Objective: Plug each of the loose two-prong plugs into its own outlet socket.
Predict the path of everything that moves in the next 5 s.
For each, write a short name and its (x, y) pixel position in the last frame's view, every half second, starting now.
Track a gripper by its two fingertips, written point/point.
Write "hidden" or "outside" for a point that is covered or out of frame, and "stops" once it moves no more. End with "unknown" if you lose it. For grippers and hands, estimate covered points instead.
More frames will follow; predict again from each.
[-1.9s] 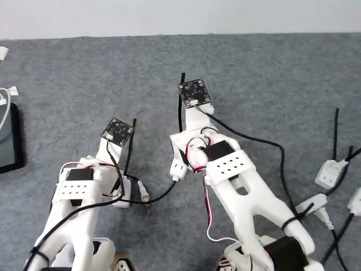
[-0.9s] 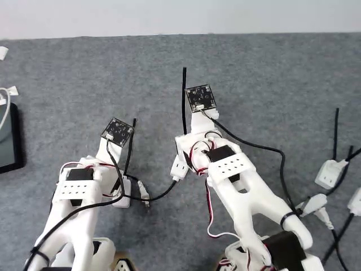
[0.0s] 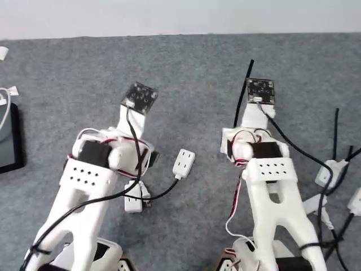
white outlet socket with black cord: (184, 164) hidden hidden (179, 165) (175, 165) stops
left gripper: (125, 162)/(155, 163) (157, 164)/(182, 173) (171, 164)/(192, 176) (170, 161)/(189, 167) (166, 161)/(184, 162) (161, 161)/(179, 162) (146, 159)/(164, 163) (131, 158)/(149, 164) (130, 171)/(146, 180) (128, 186)/(144, 198) (98, 175)/(117, 179)
right gripper: (229, 151)/(237, 152) (240, 151)/(248, 152) (242, 151)/(250, 152) (242, 151)/(249, 152) (239, 151)/(246, 152) (229, 154)/(237, 155) (214, 161)/(222, 159) (199, 167)/(207, 164) (190, 174)/(197, 170) (185, 178)/(192, 174) (183, 168)/(190, 166)

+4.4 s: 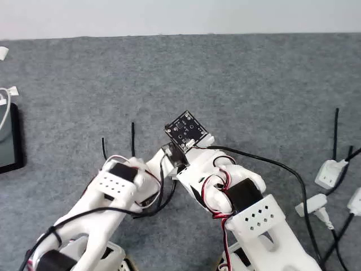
white outlet socket with black cord: (175, 164) (175, 164) (175, 164) (175, 164) (175, 164) (175, 164) (175, 163) (174, 164) (175, 166) (172, 173) hidden
left gripper: (135, 189)/(149, 202) (101, 175)/(120, 180) (89, 174)/(108, 177) stops
right gripper: (186, 180)/(192, 176) (184, 170)/(191, 168) (177, 161)/(184, 159) (173, 162)/(180, 160) (173, 162)/(180, 160) (174, 163)/(181, 161) (178, 163)/(185, 160) (175, 164)/(182, 161) (173, 165)/(181, 163) (169, 172)/(176, 169) (166, 173)/(173, 169)

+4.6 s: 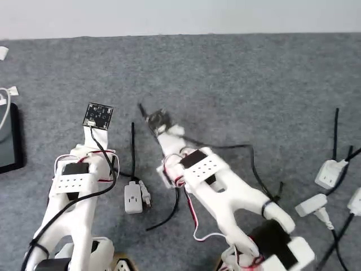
white outlet socket with black cord: (171, 174) hidden hidden hidden hidden hidden hidden (299, 168) stops
left gripper: (88, 174)/(108, 177) (88, 174)/(108, 177) (88, 174)/(108, 177) (88, 174)/(108, 177) (88, 174)/(108, 177) (90, 176)/(111, 179) (98, 184)/(126, 186) (116, 195)/(148, 197) (119, 197)/(144, 201) (119, 195)/(141, 199) (120, 192)/(142, 195)
right gripper: (168, 174)/(174, 170) (166, 173)/(172, 168) (164, 172)/(170, 167) (204, 166)/(211, 163) (290, 156)/(298, 158) (281, 164)/(293, 165) (242, 175)/(258, 175) (235, 180)/(251, 178) stops

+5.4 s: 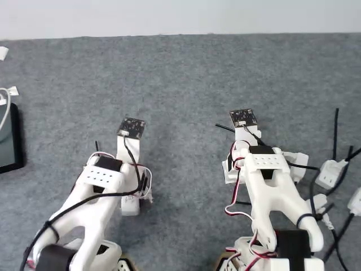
white outlet socket with black cord: (130, 200) (120, 214) (126, 207) (134, 193) (135, 186) (133, 188) (135, 181) (138, 176) (138, 175) (137, 173) (128, 177)
left gripper: (121, 187)/(142, 190) (115, 191)/(134, 198) (128, 181)/(148, 187) (131, 157)/(155, 160) (123, 157)/(146, 155) (117, 172)/(137, 171) (110, 161)/(139, 168) (113, 163)/(144, 171) (124, 173)/(148, 180) (126, 172)/(147, 178) (120, 174)/(139, 178)

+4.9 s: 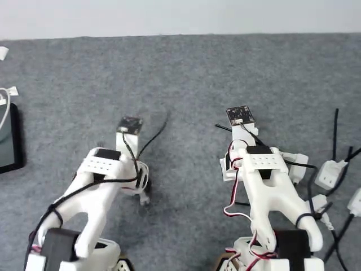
white outlet socket with black cord: (130, 178) (123, 171) hidden (185, 155) (194, 164) (194, 163) (194, 162) (195, 161) (185, 161) (176, 161) (174, 158)
white two-prong plug with black cord: (143, 195) (134, 197) (131, 198) hidden (131, 198) stops
left gripper: (121, 175)/(140, 180) (115, 169)/(134, 173) (124, 153)/(143, 157) (175, 152)/(195, 154) (185, 158)/(205, 158) (185, 158)/(205, 160) (185, 158)/(205, 162) (186, 158)/(204, 164) (174, 158)/(191, 168) (162, 159)/(178, 171) (163, 156)/(179, 167)
right gripper: (232, 179)/(248, 177) (232, 179)/(248, 177) (232, 179)/(248, 177) (247, 178)/(262, 178) stops

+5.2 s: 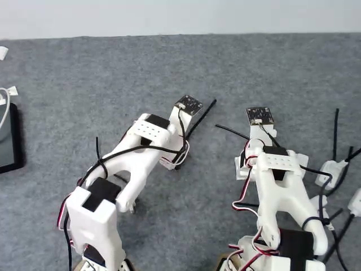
white outlet socket with black cord: (174, 156) (175, 158) (180, 161) stops
left gripper: (165, 154)/(181, 164) (166, 155)/(186, 153) (171, 158)/(190, 159) (172, 148)/(192, 151) (130, 164)/(149, 163) (88, 180)/(106, 175) (54, 192)/(72, 184) (52, 190)/(70, 182) stops
right gripper: (245, 178)/(260, 178) (245, 178)/(260, 178) (243, 178)/(258, 177) (243, 178)/(258, 177) (206, 183)/(221, 178) (170, 188)/(184, 178) (140, 193)/(153, 180) (134, 197)/(145, 187) (128, 202)/(137, 193) (135, 196)/(142, 189) (136, 191)/(143, 185)

